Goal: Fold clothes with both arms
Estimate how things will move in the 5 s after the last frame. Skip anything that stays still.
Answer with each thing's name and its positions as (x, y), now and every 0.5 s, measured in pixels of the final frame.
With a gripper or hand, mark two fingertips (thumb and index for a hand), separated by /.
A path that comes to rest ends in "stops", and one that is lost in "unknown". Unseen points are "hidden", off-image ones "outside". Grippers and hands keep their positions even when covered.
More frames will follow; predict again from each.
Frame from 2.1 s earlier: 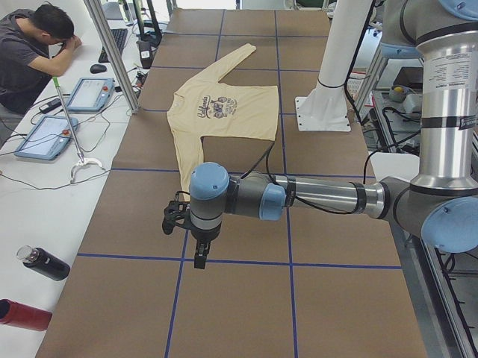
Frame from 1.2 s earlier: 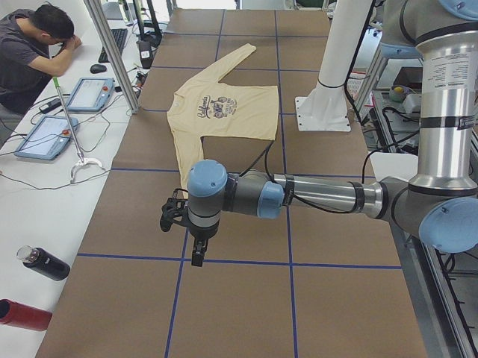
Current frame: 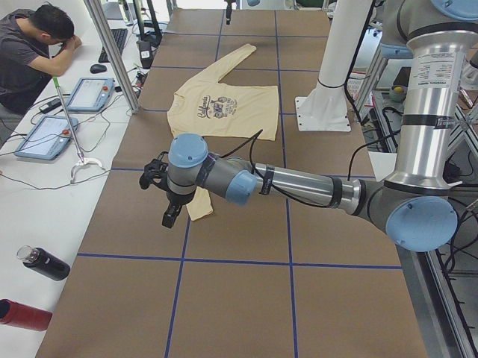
robot's right gripper: (228, 24)/(229, 20) (233, 36)/(235, 32) (242, 41)/(242, 34) (250, 46)/(249, 39) (250, 48)/(249, 41) (250, 49)/(249, 42) (251, 49)/(251, 43) (253, 49)/(252, 42) (253, 49)/(252, 43) (253, 49)/(252, 45) (252, 48)/(252, 47)

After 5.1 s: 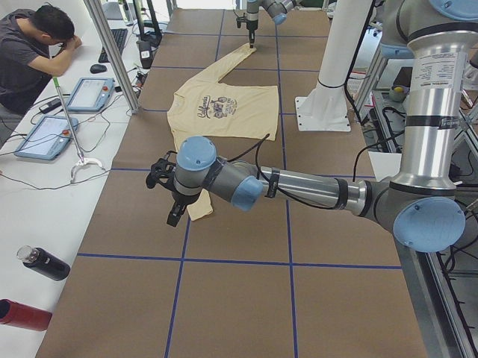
robot's left gripper: (174, 222)/(187, 198) (174, 221)/(187, 198) (174, 221)/(187, 198) (174, 222)/(186, 199) (173, 223)/(186, 199) (173, 222)/(185, 199) (172, 222)/(184, 198) (172, 222)/(184, 198) (171, 220)/(183, 196) (171, 220)/(183, 196) (171, 215)/(181, 191)
robot's right gripper: (252, 48)/(252, 47) (249, 47)/(249, 47) (238, 42)/(238, 42) (218, 39)/(218, 39) (204, 39)/(204, 39) (196, 53)/(196, 53) (199, 72)/(199, 72) (197, 83)/(197, 83) (197, 103)/(197, 103) (198, 115)/(198, 111) (195, 114)/(197, 106)

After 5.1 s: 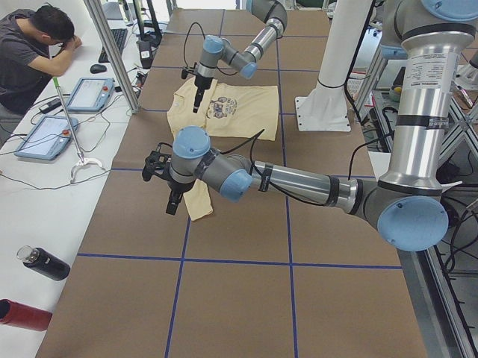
human hand on the left: (69, 38)/(73, 35) (69, 38)/(73, 35) (69, 38)/(73, 35) (69, 38)/(73, 35) (69, 38)/(73, 35) (69, 38)/(73, 35) (67, 37)/(71, 34) (62, 36)/(65, 32) (57, 35)/(59, 30) outside outside
human hand on the right: (72, 41)/(76, 37) (72, 41)/(76, 37) (72, 41)/(76, 37) (72, 41)/(76, 37) (72, 41)/(76, 37) (72, 41)/(76, 37) (70, 40)/(74, 36) (66, 38)/(69, 34) (62, 36)/(64, 31) (59, 40)/(60, 35) (55, 45)/(57, 41)
robot's left gripper: (171, 211)/(180, 187) (184, 200)/(187, 179) (191, 210)/(193, 190) (199, 217)/(202, 199) (201, 218)/(204, 202) (202, 221)/(204, 206) (202, 221)/(204, 208) (201, 221)/(202, 211) stops
robot's right gripper: (195, 113)/(197, 105) (198, 100)/(202, 91) (209, 73)/(211, 64) (216, 55)/(217, 46) stops

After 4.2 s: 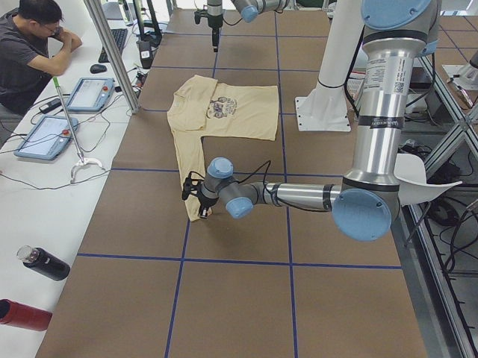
human hand on the right: (61, 36)/(62, 31) (58, 41)/(59, 37) (54, 47)/(57, 43) stops

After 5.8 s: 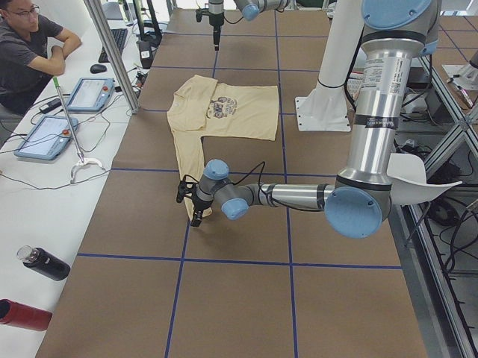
yellow long-sleeved shirt: (214, 122) (214, 122) (215, 121) (215, 120) (216, 119) (217, 115) (219, 111) stops
human hand on the right: (52, 50)/(55, 46) (52, 50)/(55, 46) (52, 50)/(55, 46) (52, 50)/(55, 46) (52, 50)/(55, 46) (52, 50)/(55, 46) (52, 50)/(55, 46) (52, 50)/(55, 46) (52, 50)/(55, 46) (52, 50)/(55, 46) (65, 50)/(68, 48)
robot's left gripper: (193, 225)/(196, 210) (193, 222)/(194, 213) (192, 216)/(193, 213) (192, 210)/(192, 210) (192, 180)/(192, 179) (187, 128)/(187, 128) (194, 81)/(194, 80) (204, 68)/(204, 68) (196, 73)/(196, 73) (194, 71)/(194, 71) (203, 75)/(203, 75)
robot's right gripper: (217, 50)/(218, 42) (217, 50)/(218, 42) (217, 49)/(218, 41) (217, 49)/(218, 41) (216, 48)/(218, 40) (217, 45)/(218, 38) (218, 38)/(220, 31) stops

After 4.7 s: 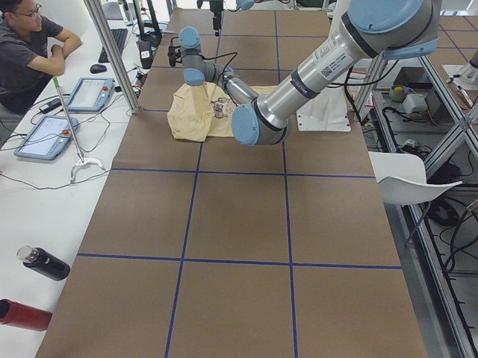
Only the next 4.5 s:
human hand on the left: outside outside (47, 52)/(50, 57) (89, 54)/(95, 58) (91, 54)/(97, 57) stops
human hand on the right: (52, 50)/(55, 46) (74, 51)/(78, 49) (94, 52)/(100, 52) (90, 54)/(96, 56) stops
robot's left gripper: (196, 72)/(196, 71) (206, 80)/(206, 80) (209, 88)/(209, 88) (218, 85)/(218, 85) (223, 86)/(223, 82) (225, 91)/(223, 76) (230, 98)/(229, 81) (240, 102)/(238, 85) stops
robot's right gripper: (218, 36)/(220, 29) (218, 36)/(220, 29) (218, 36)/(220, 29) (218, 36)/(220, 29) (218, 36)/(220, 29) (218, 36)/(220, 29) (221, 41)/(224, 35) (235, 56)/(237, 52) (254, 71)/(256, 67) (265, 84)/(267, 78)

